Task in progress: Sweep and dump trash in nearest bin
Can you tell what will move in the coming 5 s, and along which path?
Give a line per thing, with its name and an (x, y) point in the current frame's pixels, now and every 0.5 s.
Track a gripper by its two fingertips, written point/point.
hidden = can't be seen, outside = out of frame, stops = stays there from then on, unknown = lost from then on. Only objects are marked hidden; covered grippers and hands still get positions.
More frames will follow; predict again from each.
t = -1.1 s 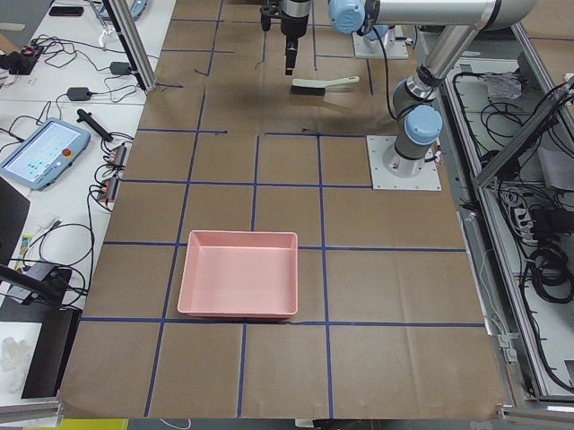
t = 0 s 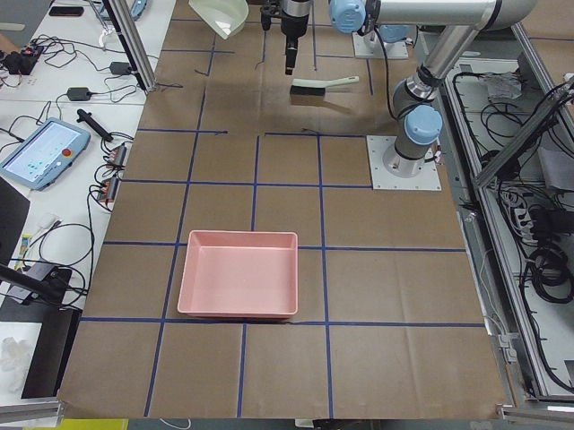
pale green dustpan: (222, 13) (227, 42) (227, 57) (227, 71) (226, 84) stops
robot's right gripper: outside (255, 35)/(253, 31) (252, 67)/(250, 62) (250, 81)/(250, 76) (251, 82)/(251, 77) (250, 82)/(250, 77) (250, 82)/(250, 77) (249, 83)/(249, 71) (247, 64)/(249, 50) (255, 20)/(254, 7) outside

